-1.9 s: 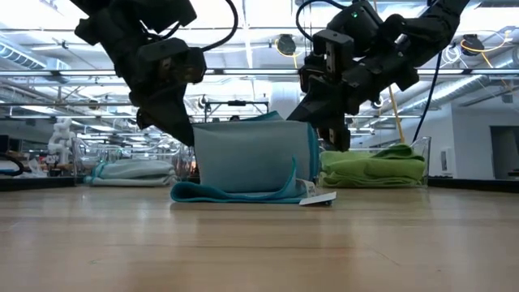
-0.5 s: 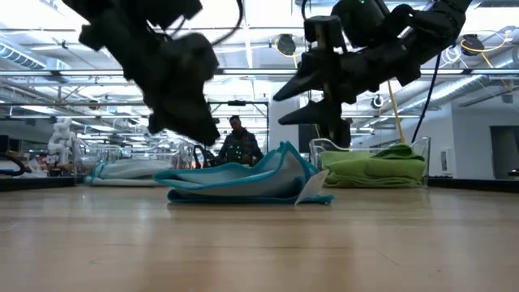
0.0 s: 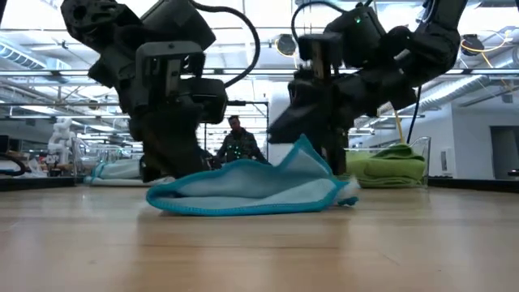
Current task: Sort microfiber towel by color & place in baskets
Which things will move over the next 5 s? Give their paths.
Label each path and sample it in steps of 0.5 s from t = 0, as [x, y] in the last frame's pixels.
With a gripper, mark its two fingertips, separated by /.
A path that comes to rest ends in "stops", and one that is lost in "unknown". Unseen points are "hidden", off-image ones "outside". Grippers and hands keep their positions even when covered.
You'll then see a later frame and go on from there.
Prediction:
gray towel with teal trim: [250, 185] [239, 187] [229, 189] [223, 191] [233, 192] [244, 194] [246, 193] stops
robot's left gripper: [205, 187]/[206, 184] [231, 154]/[233, 151] [205, 188]/[207, 186] [216, 165]/[217, 163] [220, 196]/[222, 195] [223, 195]/[225, 194] [235, 139]/[236, 136] [239, 182]/[241, 179] [237, 153]/[239, 149] [193, 137]/[199, 130] [200, 169]/[202, 162]
robot's right gripper: [268, 138]/[270, 143] [304, 172]/[304, 178] [343, 181]/[343, 188] [260, 97]/[262, 103] [258, 187]/[258, 187] [308, 206]/[308, 206] [288, 132]/[289, 132] [332, 153]/[332, 153] [339, 132]/[339, 133] [303, 101]/[307, 110] [305, 103]/[310, 113]

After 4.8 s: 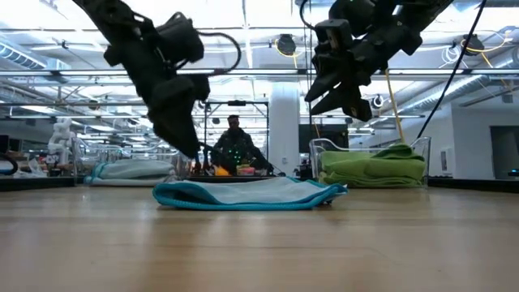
gray towel with teal trim: [247, 194] [251, 194] [255, 194] [255, 194] [255, 194] [255, 195] [233, 194] [244, 159] [248, 137] [250, 137] [259, 151]
robot's left gripper: [196, 156]/[201, 149] [193, 191]/[195, 187] [189, 196]/[186, 195] [186, 197]/[185, 198] [185, 198]/[185, 198] [188, 197]/[188, 197] [193, 193]/[193, 193] [217, 115]/[217, 115] [224, 81]/[224, 81] [204, 94]/[204, 93] [196, 115]/[196, 114]
robot's right gripper: [306, 102]/[311, 112] [305, 108]/[311, 118] [301, 116]/[307, 125] [265, 147]/[270, 160] [274, 172]/[272, 179] [277, 190]/[273, 194] [276, 199]/[276, 199] [278, 121]/[278, 121] [276, 88]/[276, 88] [296, 94]/[296, 95] [312, 108]/[312, 109]

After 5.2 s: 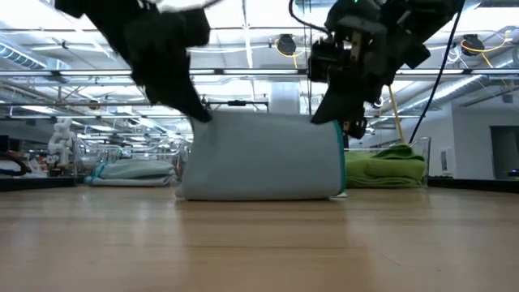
gray towel with teal trim: [263, 157] [253, 171] [251, 163] [256, 158] [260, 152] [264, 147] [266, 144] [268, 140] [275, 153] [279, 168] [279, 178]
robot's left gripper: [204, 124]/[204, 123] [202, 149]/[202, 149] [201, 136]/[201, 136] [197, 78]/[197, 76] [198, 101]/[198, 100] [224, 79]/[225, 78] [228, 86]/[228, 86] [209, 93]/[209, 92] [214, 116]/[214, 115] [222, 144]/[223, 144] [225, 157]/[226, 156]
robot's right gripper: [312, 125]/[312, 125] [296, 154]/[296, 154] [295, 136]/[295, 136] [331, 76]/[331, 76] [344, 99]/[344, 100] [302, 104]/[302, 104] [297, 97]/[297, 98] [310, 97]/[310, 97] [323, 125]/[323, 126] [322, 156]/[323, 156] [321, 163]/[323, 164]

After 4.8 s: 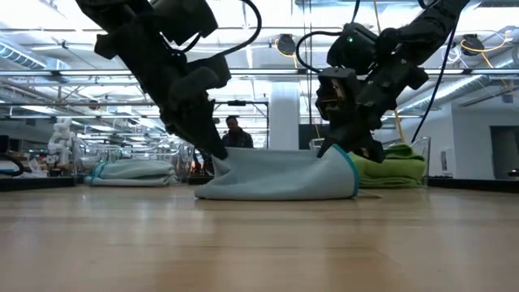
gray towel with teal trim: [280, 176] [279, 180] [278, 184] [277, 186] [278, 187] [280, 187] [279, 187] [276, 187] [274, 187] [265, 186] [259, 182]
robot's left gripper: [224, 158]/[225, 157] [224, 156]/[229, 156] [226, 97]/[233, 90] [254, 148]/[256, 147] [240, 189]/[240, 189] [247, 130]/[248, 129] [254, 176]/[255, 175] [251, 189]/[252, 189] [251, 190]/[251, 189] [251, 190]/[252, 189] [246, 110]/[250, 105]
robot's right gripper: [323, 163]/[324, 163] [318, 160]/[325, 168] [322, 121]/[331, 135] [297, 149]/[302, 158] [317, 194]/[319, 195] [350, 138]/[373, 154] [320, 164]/[365, 193] [309, 178]/[353, 208] [301, 181]/[332, 204] [312, 192]/[314, 194] [291, 168]/[292, 169]

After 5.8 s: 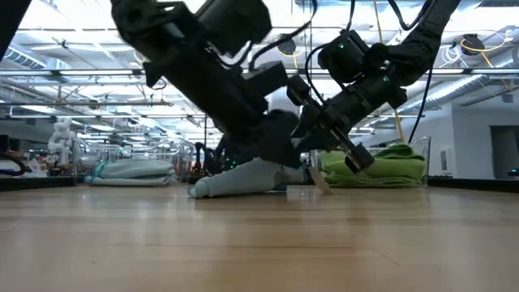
gray towel with teal trim: [249, 175] [250, 172] [248, 167] [231, 122] [184, 69] [152, 49] [150, 68] [152, 91] [154, 115] [156, 131] [156, 139]
robot's left gripper: [280, 150]/[302, 161] [256, 169]/[271, 185] [261, 183]/[262, 184] [242, 122]/[242, 122] [195, 77]/[195, 77] [161, 60]/[161, 60] [155, 73]/[155, 73] [158, 96]/[158, 96] [161, 118]/[161, 119] [167, 130]/[167, 130] [168, 136]/[168, 137]
robot's right gripper: [281, 154]/[282, 155] [282, 154]/[282, 155] [279, 151]/[285, 158] [290, 100]/[311, 127] [306, 62]/[321, 92] [310, 60]/[323, 92] [320, 52]/[330, 86] [315, 59]/[329, 90] [311, 69]/[326, 97] [309, 71]/[325, 99] [308, 66]/[325, 95]

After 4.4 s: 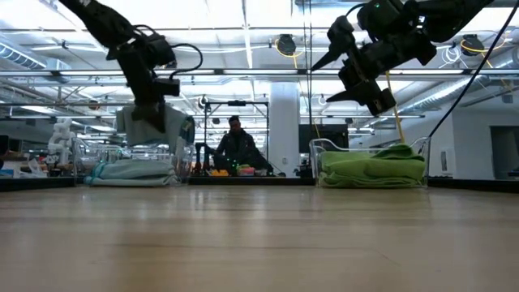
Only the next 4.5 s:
gray towel with teal trim: [156, 128] [156, 137] [153, 145] [150, 149] [150, 144] [148, 144] [147, 147] [146, 148] [141, 158] [141, 162]
robot's left gripper: [165, 129]/[165, 130] [168, 134]/[168, 134] [166, 147]/[166, 147] [164, 153]/[162, 157] [164, 132]/[161, 142] [153, 133]/[151, 139] [165, 122]/[170, 121] [156, 122]/[157, 122] [141, 154]/[142, 154] [149, 137]/[149, 137]

